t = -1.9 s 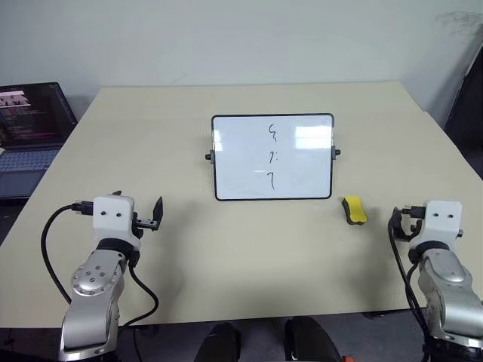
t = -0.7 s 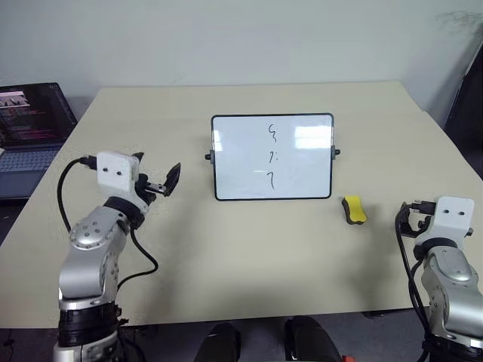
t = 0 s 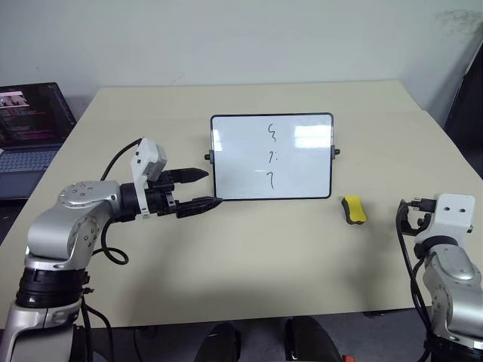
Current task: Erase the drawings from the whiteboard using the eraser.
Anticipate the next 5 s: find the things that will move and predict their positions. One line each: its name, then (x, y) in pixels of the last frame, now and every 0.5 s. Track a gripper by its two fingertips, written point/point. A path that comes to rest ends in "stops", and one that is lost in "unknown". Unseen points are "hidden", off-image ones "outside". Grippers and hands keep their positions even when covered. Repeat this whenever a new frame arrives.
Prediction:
left gripper: (209, 173)/(223, 200) (220, 187)/(225, 216) (223, 187)/(226, 217) stops
right gripper: (403, 200)/(444, 201) (386, 179)/(426, 179) (366, 179)/(406, 182) (363, 179)/(403, 182) (366, 181)/(406, 184) (365, 186)/(404, 189) (352, 199)/(389, 200) (346, 202)/(381, 203) stops

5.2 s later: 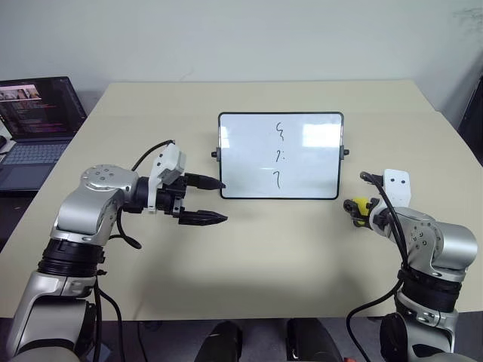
yellow and black eraser: (361, 212) (362, 212) (364, 213) (348, 186) (321, 154) (298, 127) (287, 123) (277, 127) (279, 130) (283, 133) (293, 144)
left gripper: (226, 186)/(228, 218) (225, 185)/(227, 217) (226, 184)/(228, 216) (226, 177)/(234, 206) (226, 167)/(243, 192) (227, 160)/(251, 182) (227, 165)/(252, 186) (225, 164)/(249, 185) (223, 162)/(248, 184) stops
right gripper: (346, 204)/(380, 204) (350, 204)/(378, 204) (354, 206)/(375, 205) (338, 180)/(357, 179) (311, 150)/(330, 149) (289, 125)/(307, 123) (278, 122)/(296, 120) (269, 128)/(286, 124) (271, 131)/(288, 127) (275, 135)/(292, 129) (285, 147)/(302, 141)

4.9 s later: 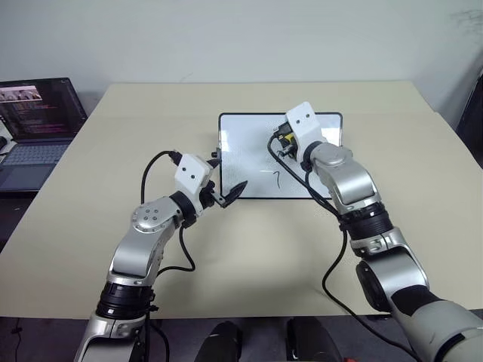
yellow and black eraser: (291, 144) (304, 146) (304, 146) (291, 146) (300, 140) (305, 165) (311, 166) (301, 150) (292, 140) (288, 152) (286, 159)
right gripper: (282, 146)/(299, 140) (296, 149)/(312, 143) (295, 149)/(312, 143) (283, 149)/(300, 143) (291, 140)/(309, 135) (294, 160)/(313, 155) (300, 161)/(318, 155) (289, 147)/(307, 140) (282, 141)/(298, 133) (279, 154)/(294, 144) (277, 162)/(292, 152)

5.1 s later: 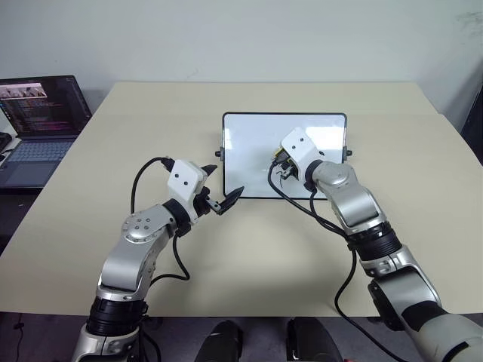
yellow and black eraser: (285, 161) (294, 165) (306, 166) (295, 160) (287, 163) (289, 168) (298, 167) (317, 170) (331, 186) (314, 180) (298, 175)
left gripper: (218, 166)/(244, 186) (219, 166)/(244, 186) (220, 161)/(247, 182) (220, 161)/(247, 182) (220, 164)/(246, 185) (220, 164)/(245, 184) (221, 163)/(247, 184) (225, 163)/(251, 184) (226, 173)/(251, 195) (226, 175)/(251, 197) (226, 177)/(251, 199)
right gripper: (277, 163)/(291, 153) (286, 167)/(300, 158) (298, 168)/(312, 158) (287, 162)/(302, 153) (279, 166)/(294, 156) (281, 170)/(295, 160) (289, 170)/(304, 160) (308, 170)/(323, 161) (318, 181)/(335, 174) (303, 177)/(320, 170) (288, 173)/(304, 165)

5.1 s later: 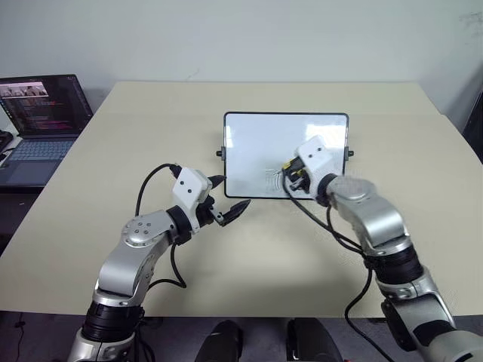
yellow and black eraser: (295, 173) (277, 167) (286, 167) (293, 170) (291, 180) (292, 190) (289, 180) (287, 169) (290, 174) (294, 180) (300, 186)
right gripper: (285, 173)/(301, 164) (269, 170)/(283, 160) (278, 171)/(291, 159) (286, 176)/(297, 163) (286, 186)/(295, 173) (287, 196)/(297, 183) (283, 186)/(294, 173) (280, 176)/(292, 163) (283, 179)/(295, 167) (287, 185)/(300, 173) (291, 187)/(306, 177)

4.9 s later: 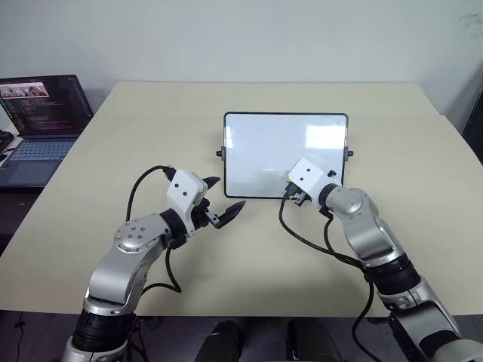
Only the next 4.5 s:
yellow and black eraser: (298, 185) (307, 187) (326, 186) (355, 197) (364, 206) (364, 209) (367, 210) stops
left gripper: (220, 178)/(246, 201) (223, 179)/(247, 202) (232, 181)/(254, 206) (258, 193)/(271, 226) (266, 198)/(272, 234) (267, 200)/(272, 235) (267, 198)/(272, 233) (267, 197)/(272, 232) (235, 178)/(252, 205) (186, 180)/(217, 192)
right gripper: (291, 189)/(304, 177) (296, 182)/(314, 176) (315, 181)/(334, 176) (345, 192)/(365, 189) (354, 200)/(374, 198) (354, 202)/(374, 200) (356, 203)/(378, 201) (353, 205)/(383, 203) (366, 186)/(402, 186) (377, 190)/(415, 192)

